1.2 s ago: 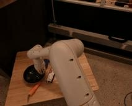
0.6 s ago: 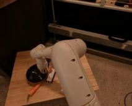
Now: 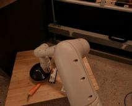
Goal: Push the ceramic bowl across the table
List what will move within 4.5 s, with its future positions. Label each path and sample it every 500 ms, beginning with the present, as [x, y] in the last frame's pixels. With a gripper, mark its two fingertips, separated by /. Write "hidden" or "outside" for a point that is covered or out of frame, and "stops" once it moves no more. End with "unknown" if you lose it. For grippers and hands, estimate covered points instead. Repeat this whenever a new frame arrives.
black ceramic bowl: [40, 73] [42, 72] [44, 72] [46, 72] [48, 72] [50, 72] [53, 72] [56, 72] [58, 72] [60, 72]
wrapped snack bar: [53, 76] [55, 76] [56, 76] [58, 77] [59, 77] [61, 78] [64, 79] [66, 80] [68, 81] [69, 81]
clear plastic bottle: [67, 85] [67, 85] [67, 85] [67, 85] [67, 85] [67, 85] [67, 85] [70, 85] [71, 86] [72, 87]
robot's right gripper: [47, 71]/[48, 71] [50, 71]/[51, 71] [51, 71]/[52, 71] [53, 71]/[54, 71] [55, 71]/[56, 71] [57, 71]/[58, 71] [60, 72]/[61, 72] [63, 72]/[64, 72] [65, 73]/[66, 73] [67, 74]/[68, 74]

